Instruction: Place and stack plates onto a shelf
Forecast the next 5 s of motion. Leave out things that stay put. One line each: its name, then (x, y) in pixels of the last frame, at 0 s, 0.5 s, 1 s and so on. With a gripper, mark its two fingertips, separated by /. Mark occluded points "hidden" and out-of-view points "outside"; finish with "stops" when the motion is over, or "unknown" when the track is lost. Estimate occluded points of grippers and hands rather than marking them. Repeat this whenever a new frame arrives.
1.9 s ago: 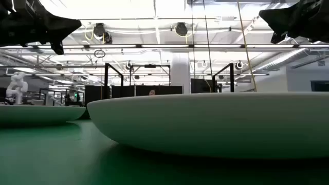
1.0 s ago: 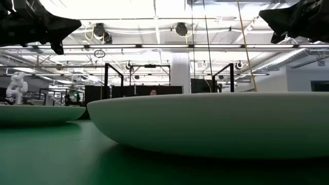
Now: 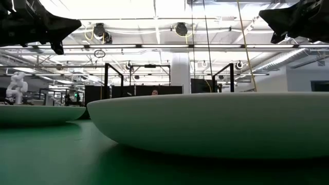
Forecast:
robot's right gripper: (259, 19)/(259, 19) (259, 18)/(259, 18) (259, 19)/(259, 19) (260, 15)/(260, 15) (254, 22)/(254, 22) (244, 25)/(244, 25) (229, 17)/(229, 17) (220, 22)/(220, 22) (228, 35)/(226, 38) (221, 57)/(220, 59) (251, 70)/(249, 73)

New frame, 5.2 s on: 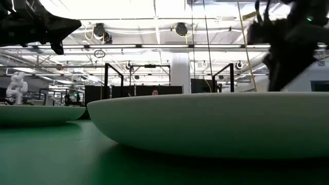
red plate: hidden hidden hidden hidden (197, 14) (194, 52) (190, 87) hidden hidden hidden hidden
robot's right gripper: (270, 89)/(267, 90) (287, 112)/(285, 111) (290, 107)/(290, 107) (257, 13)/(257, 13) outside (192, 40)/(192, 40) (192, 84)/(192, 84) (192, 87)/(193, 87) (191, 87)/(192, 87) (197, 92)/(198, 91) (203, 94)/(204, 93)

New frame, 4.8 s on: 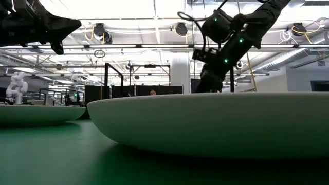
robot's left gripper: (79, 22)/(79, 21) (79, 22)/(79, 21) (79, 22)/(79, 21) (79, 22)/(79, 21) (79, 22)/(79, 21) (79, 22)/(79, 21) (79, 22)/(79, 21) (79, 22)/(79, 21) (79, 19)/(78, 18) (75, 10)/(75, 9) (83, 8)/(83, 7)
robot's right gripper: (198, 90)/(198, 89) (204, 95)/(205, 94) (198, 91)/(198, 91) (195, 89)/(195, 89) (191, 86)/(191, 86) (193, 40)/(193, 40) outside outside outside (233, 4)/(232, 5) (233, 1)/(232, 2)

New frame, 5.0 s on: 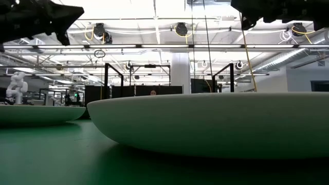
robot's left gripper: (83, 8)/(83, 7) (108, 9)/(108, 8) (133, 47)/(132, 47) (160, 58)/(159, 58) (153, 72)/(152, 73) (157, 65)/(151, 68) (156, 73)/(148, 78) (150, 105)/(140, 112) (149, 116)/(141, 123) (146, 118)/(145, 119) (159, 64)/(158, 64)
robot's right gripper: (233, 1)/(232, 2) outside outside outside outside (239, 0)/(238, 1) (238, 1)/(237, 2) (237, 5)/(236, 7) stops

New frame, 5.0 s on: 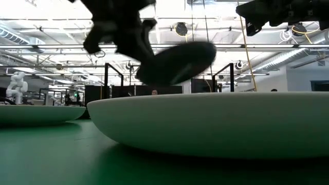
black plate: (176, 64) (183, 38) (194, 36) (196, 65) (197, 84) (197, 86) (197, 89) hidden hidden hidden hidden
robot's left gripper: (159, 64)/(158, 64) (169, 49)/(168, 49) (183, 47)/(183, 47) (187, 78)/(187, 78) (187, 85)/(187, 86) (185, 86)/(185, 87) (187, 83)/(185, 88) (186, 50)/(186, 54) outside outside (138, 16)/(140, 11)
robot's right gripper: (238, 8)/(237, 9) (239, 3)/(238, 4) outside outside outside outside outside outside outside (267, 16)/(265, 18) outside

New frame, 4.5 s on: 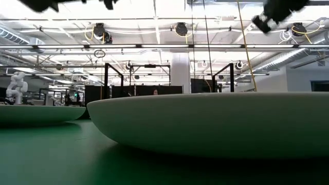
beige plate: hidden hidden hidden hidden hidden hidden (304, 81) (213, 49) (190, 67) (190, 87) (192, 94)
robot's left gripper: outside (138, 16)/(140, 11) (139, 14)/(141, 9) (139, 14)/(141, 9) (139, 16)/(141, 11) (139, 16)/(141, 11) (139, 16)/(141, 11) (139, 15)/(141, 11) (138, 16)/(141, 12) stops
robot's right gripper: (267, 16)/(265, 18) outside outside outside (317, 86)/(303, 95) outside/(319, 109) (316, 102)/(316, 103) (214, 44)/(214, 44) (207, 60)/(207, 60) (207, 74)/(207, 74) (204, 47)/(208, 48)

